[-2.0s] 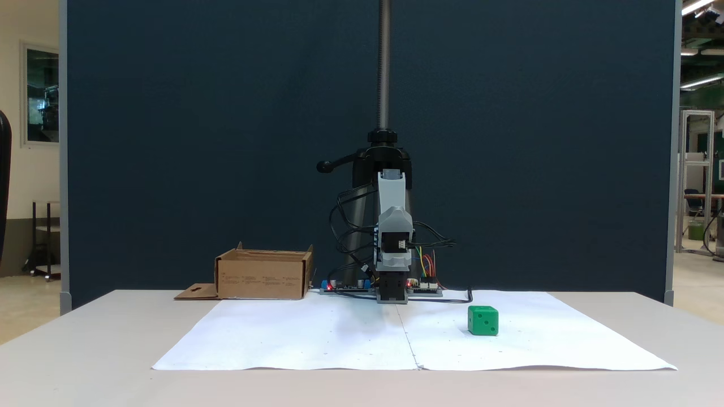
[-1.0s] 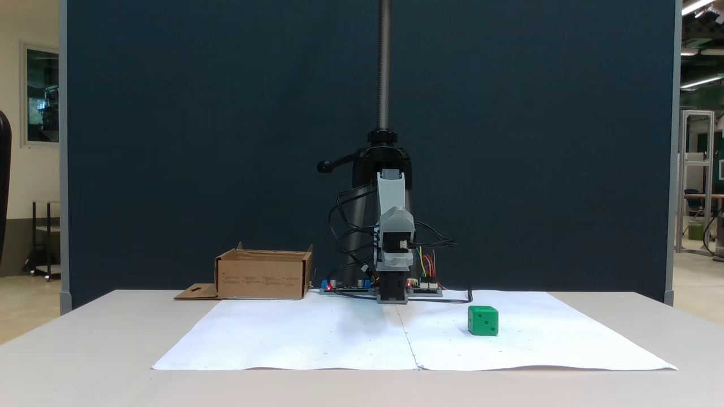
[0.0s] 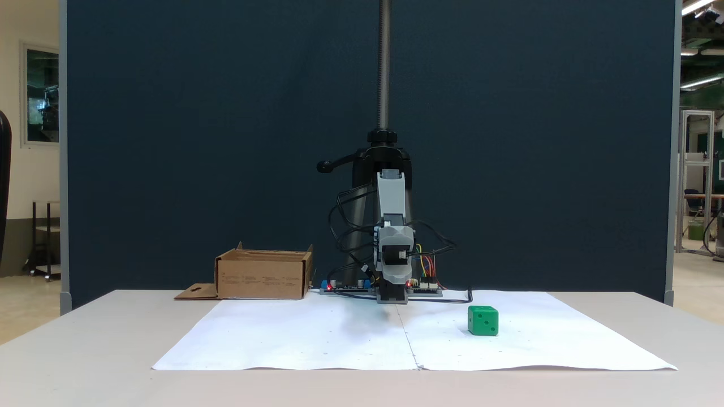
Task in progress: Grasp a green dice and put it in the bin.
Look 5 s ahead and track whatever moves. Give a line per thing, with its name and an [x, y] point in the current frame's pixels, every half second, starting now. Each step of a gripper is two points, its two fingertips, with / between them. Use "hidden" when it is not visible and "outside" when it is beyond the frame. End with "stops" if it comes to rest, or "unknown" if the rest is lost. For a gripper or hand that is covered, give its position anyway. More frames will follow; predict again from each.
gripper: [400, 228]/[404, 262] [403, 245]/[405, 273] [401, 246]/[408, 266] [409, 259]/[419, 268] [448, 258]/[450, 263] [460, 271]/[458, 272] [459, 279]/[461, 277] [480, 295]/[479, 293] [493, 300]/[488, 298] [490, 312]/[485, 307] [492, 327]/[487, 320]

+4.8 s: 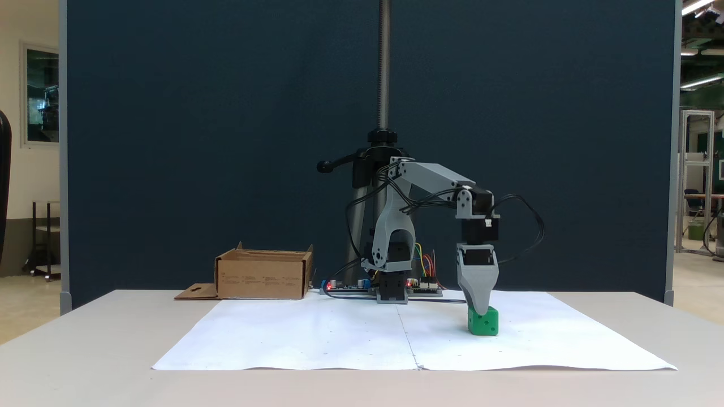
green dice: [483, 321] [483, 321] [483, 321] [483, 321] [482, 320] [461, 304] [427, 278] [385, 252] [313, 225] [282, 219] [274, 227]
gripper: [490, 320]/[485, 313] [494, 333]/[488, 325] [493, 336]/[488, 327] [492, 340]/[487, 330] [492, 339]/[488, 332] [490, 339]/[488, 334] [472, 318]/[475, 316] [368, 263]/[382, 269] [289, 223]/[305, 234] [253, 214]/[267, 225] [255, 226]/[268, 235]

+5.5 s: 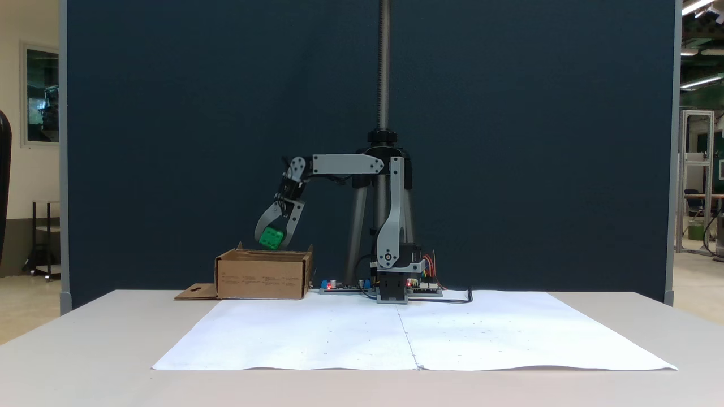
gripper: [253, 238]/[267, 245] [240, 243]/[264, 253] [234, 238]/[258, 249] [223, 217]/[249, 234] [255, 222]/[281, 241] [341, 264]/[353, 278] [395, 287]/[394, 306] [396, 278]/[395, 305] [401, 243]/[399, 278] [400, 226]/[400, 263] [400, 226]/[400, 263]

